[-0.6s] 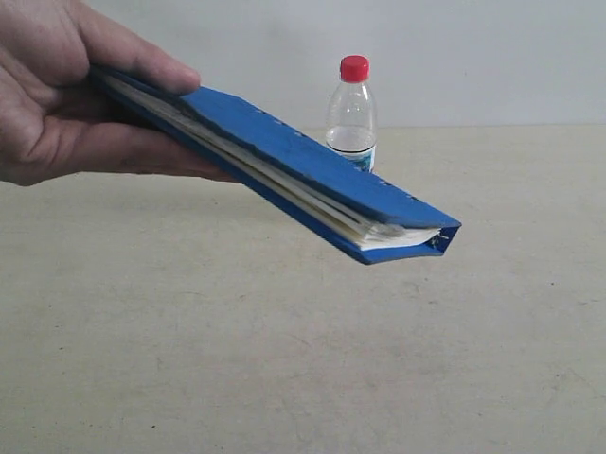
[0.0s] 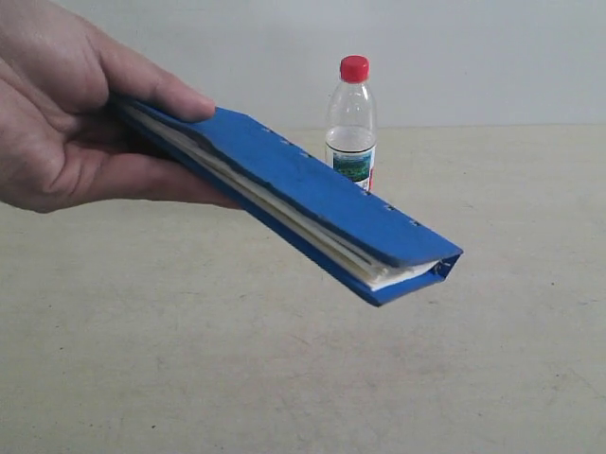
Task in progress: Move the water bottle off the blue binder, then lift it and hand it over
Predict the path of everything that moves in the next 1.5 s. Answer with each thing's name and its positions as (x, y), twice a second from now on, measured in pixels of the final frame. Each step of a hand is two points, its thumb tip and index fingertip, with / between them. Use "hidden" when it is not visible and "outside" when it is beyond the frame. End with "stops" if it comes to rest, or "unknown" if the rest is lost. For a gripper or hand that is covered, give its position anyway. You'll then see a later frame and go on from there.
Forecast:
blue binder: (292, 199) (281, 234) (267, 253) (262, 247)
human hand: (210, 110)/(252, 202) (209, 147)/(243, 236) (198, 167)/(227, 255) (193, 161)/(221, 249)

